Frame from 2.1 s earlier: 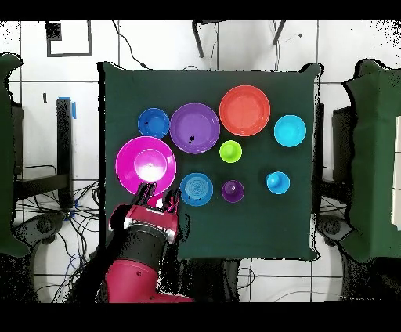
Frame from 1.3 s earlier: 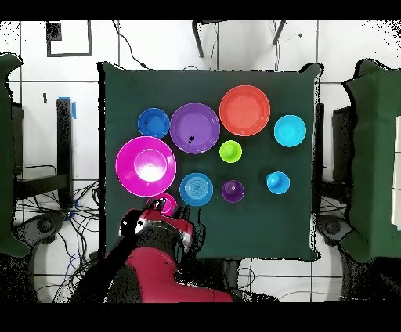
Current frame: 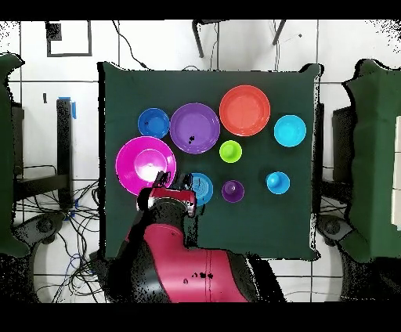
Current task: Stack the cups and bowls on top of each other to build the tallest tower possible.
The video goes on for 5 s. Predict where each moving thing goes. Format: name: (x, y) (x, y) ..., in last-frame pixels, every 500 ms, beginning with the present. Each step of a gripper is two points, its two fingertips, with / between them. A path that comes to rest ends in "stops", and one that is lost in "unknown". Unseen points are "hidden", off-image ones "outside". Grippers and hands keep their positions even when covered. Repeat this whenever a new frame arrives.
gripper: (170, 172)/(186, 174) (161, 174)/(177, 174) (161, 174)/(176, 174) (168, 173)/(182, 173) (176, 170)/(189, 169) (180, 167)/(193, 166) (186, 163)/(200, 162) (188, 159)/(202, 158) stops

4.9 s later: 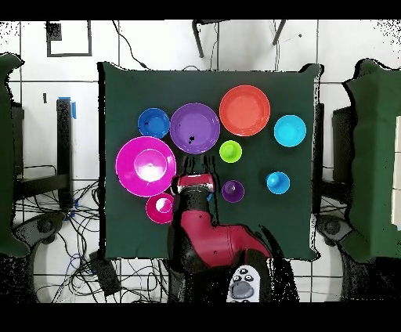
gripper: (189, 157)/(203, 156) (186, 154)/(200, 152) (181, 153)/(195, 150) (169, 153)/(184, 151) (170, 152)/(184, 149) (182, 147)/(196, 146) (186, 150)/(200, 149) (183, 151)/(196, 149) stops

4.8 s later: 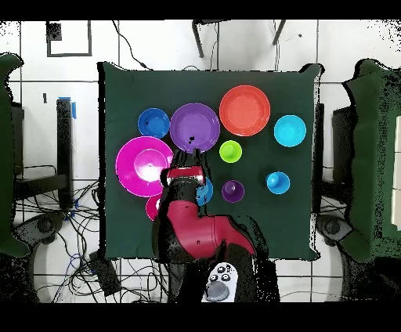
gripper: (181, 151)/(195, 149) (180, 149)/(194, 148) (182, 147)/(196, 147) (185, 148)/(199, 148) (186, 150)/(200, 150) (185, 152)/(198, 151) (188, 151)/(202, 152) (198, 155)/(211, 156) (187, 151)/(200, 151) (175, 146)/(188, 146) (178, 144)/(191, 143)

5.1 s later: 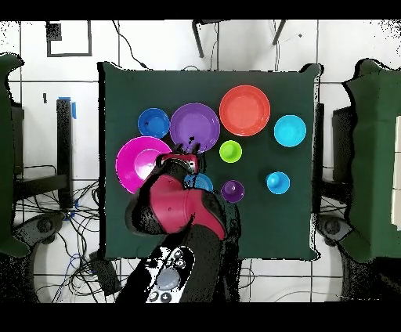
gripper: (184, 143)/(197, 143) (192, 148)/(205, 149) (187, 155)/(199, 154) (177, 156)/(189, 155) (179, 155)/(191, 155) (181, 157)/(193, 157) (181, 160)/(193, 159) (179, 161)/(191, 160) (162, 161)/(174, 160) (161, 158)/(172, 158) (176, 159)/(188, 159)

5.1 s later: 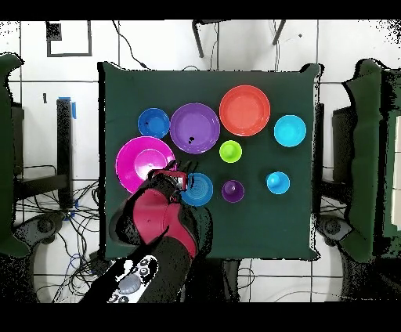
gripper: (177, 161)/(189, 162) (170, 170)/(182, 171) (171, 175)/(183, 176) (178, 174)/(189, 176) (174, 175)/(186, 177) (169, 173)/(180, 175) (173, 173)/(184, 175) (178, 174)/(189, 177) (172, 174)/(184, 177) (172, 178)/(184, 181) (175, 179)/(187, 182)

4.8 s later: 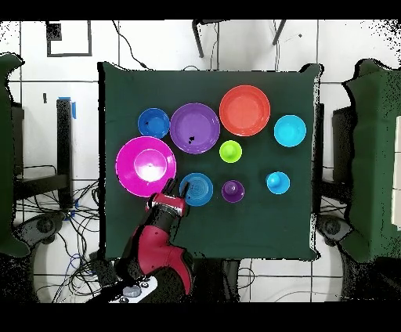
gripper: (174, 179)/(186, 182) (176, 181)/(188, 184) (177, 187)/(188, 189) (172, 193)/(183, 195) (171, 194)/(182, 196) (173, 194)/(183, 196) (176, 194)/(186, 196) (182, 195)/(193, 197) (180, 196)/(191, 198) (175, 202)/(186, 205) (169, 215)/(181, 218)

